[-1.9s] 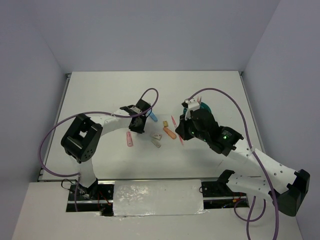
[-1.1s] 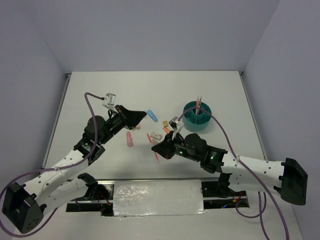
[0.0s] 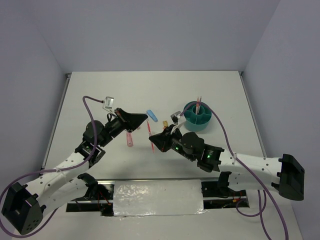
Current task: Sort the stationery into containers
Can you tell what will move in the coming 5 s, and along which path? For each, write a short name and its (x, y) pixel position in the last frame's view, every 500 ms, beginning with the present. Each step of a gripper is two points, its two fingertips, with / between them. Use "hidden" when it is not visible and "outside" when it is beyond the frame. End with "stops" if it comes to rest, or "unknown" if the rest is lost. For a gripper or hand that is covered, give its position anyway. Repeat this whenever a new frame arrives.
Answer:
thin orange-pink pen: (150, 137) (150, 137) (151, 135) (151, 135) (149, 131) (146, 126) (143, 121) (143, 121) (143, 125) stops
clear pen cap: (147, 118) (147, 118) (147, 117) (145, 116) (144, 115) (141, 110) (138, 105) (138, 105) (138, 111) hidden hidden
robot's left gripper: (146, 115)/(146, 115) (146, 115)/(146, 115) (145, 114)/(146, 114) (144, 114)/(144, 114) (143, 114)/(143, 114) (141, 109)/(142, 109) (140, 113)/(144, 114) (142, 117)/(143, 118) (143, 122)/(143, 123) (135, 108)/(143, 116) (139, 107)/(141, 109)
robot's right gripper: (150, 137)/(150, 137) (150, 137)/(150, 136) (151, 135)/(151, 134) (150, 134)/(151, 134) (149, 129)/(149, 129) (145, 123)/(145, 123) (143, 119)/(144, 118) (141, 121)/(142, 121) (136, 128)/(136, 128) (134, 130)/(135, 129) (134, 131)/(134, 130)

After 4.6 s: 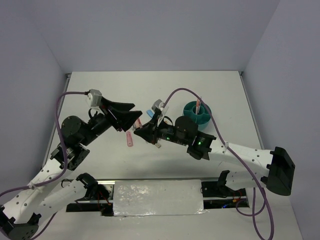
thin orange-pink pen: (142, 127) (141, 127) (137, 125) (135, 126) (150, 118) (173, 108) (200, 99) (203, 101) (199, 106) stops
clear pen cap: hidden hidden (130, 113) hidden (161, 101) (176, 98) (204, 90) (207, 90) hidden (202, 99) (202, 99)
robot's left gripper: (134, 105)/(142, 111) (140, 108)/(140, 109) (134, 105)/(134, 106) (137, 107)/(137, 108) (132, 98)/(146, 104) (105, 107)/(123, 108) (105, 126)/(124, 130) (107, 127)/(126, 130) (103, 127)/(122, 129) stops
robot's right gripper: (134, 131)/(135, 130) (133, 131)/(134, 130) (129, 127)/(130, 126) (128, 131)/(129, 130) (131, 121)/(131, 120) (185, 100)/(187, 100) (202, 100)/(203, 100) (197, 101)/(205, 102) (193, 100)/(202, 100) (169, 134)/(176, 130) (165, 130)/(172, 126)

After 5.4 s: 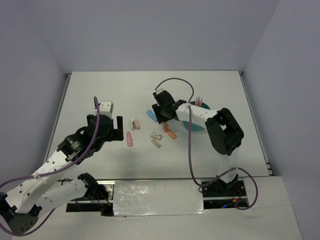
small yellow eraser: (166, 124) (166, 124) hidden hidden hidden hidden hidden (190, 109) (190, 109) (190, 109) hidden
grey eraser: (156, 143) (156, 143) (156, 143) (156, 143) (156, 143) (156, 143) (156, 143) hidden hidden hidden (169, 104)
robot's right gripper: (160, 120)/(166, 118) (163, 124)/(166, 123) (174, 104)/(177, 103) (186, 100)/(190, 100) (188, 101)/(192, 101) (187, 101)/(194, 102) (158, 111)/(168, 107) (155, 143)/(160, 140) (155, 147)/(161, 143) (151, 146)/(153, 145) (171, 106)/(174, 106)

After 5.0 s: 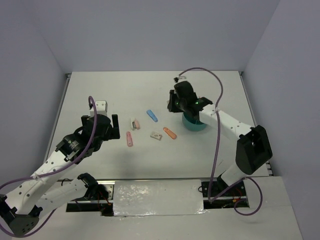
grey eraser: (169, 104) hidden (190, 109) hidden hidden (189, 109) stops
small white staple box: (156, 136) (156, 136) (156, 136) (156, 136) (156, 136) (156, 136) hidden hidden (199, 101) (215, 100) (208, 103)
robot's right gripper: (168, 108)/(170, 108) (186, 103)/(189, 103) (189, 103)/(192, 104) (187, 102)/(193, 104) (157, 117)/(165, 113) (157, 142)/(163, 136) (154, 138)/(159, 133) (159, 133)/(161, 132) (204, 105)/(207, 105) (210, 105)/(212, 105) (206, 108)/(208, 109)

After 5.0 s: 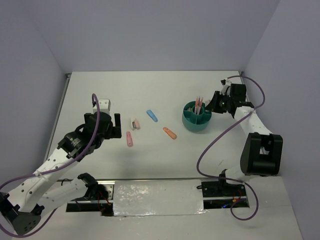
pink and white mini stapler: (135, 124) (135, 124) (135, 124) (135, 124) (134, 124) hidden (160, 133) hidden (185, 124) (205, 120) (205, 120)
robot's left gripper: (100, 127)/(118, 127) (100, 127)/(118, 127) (103, 125)/(121, 122) (123, 125)/(139, 123) (126, 124)/(138, 123) (136, 122)/(142, 123) (158, 132)/(162, 137) (159, 132)/(163, 137) (142, 114)/(159, 118) (115, 122)/(134, 125) (108, 129)/(127, 133)
robot's right gripper: (206, 108)/(208, 108) (204, 108)/(210, 109) (177, 107)/(192, 103) (177, 126)/(193, 123) (177, 130)/(192, 126) (174, 125)/(189, 123) (164, 122)/(176, 123) (155, 131)/(162, 131) (188, 116)/(192, 118) (213, 113)/(217, 117) (209, 112)/(212, 116)

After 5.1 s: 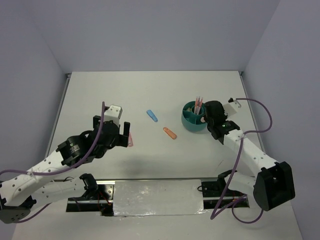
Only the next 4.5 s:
pink correction tape: (130, 139) (130, 139) (130, 139) (130, 139) (136, 137) (143, 135) (143, 132) (147, 134) (158, 138) (159, 138)
robot's left gripper: (108, 129)/(127, 133) (107, 129)/(126, 132) (118, 136)/(134, 135) (125, 138)/(133, 137) (129, 138)/(133, 137) (143, 134)/(146, 132) (141, 131)/(145, 129) (136, 126)/(152, 122) (144, 117)/(154, 127) (160, 125)/(163, 129)
robot's right gripper: (208, 112)/(212, 116) (203, 107)/(212, 116) (169, 113)/(183, 112) (168, 127)/(181, 123) (161, 141)/(171, 136) (145, 138)/(151, 134) (143, 134)/(145, 133) (148, 133)/(149, 133) (160, 139)/(159, 138) (159, 137)/(159, 136)

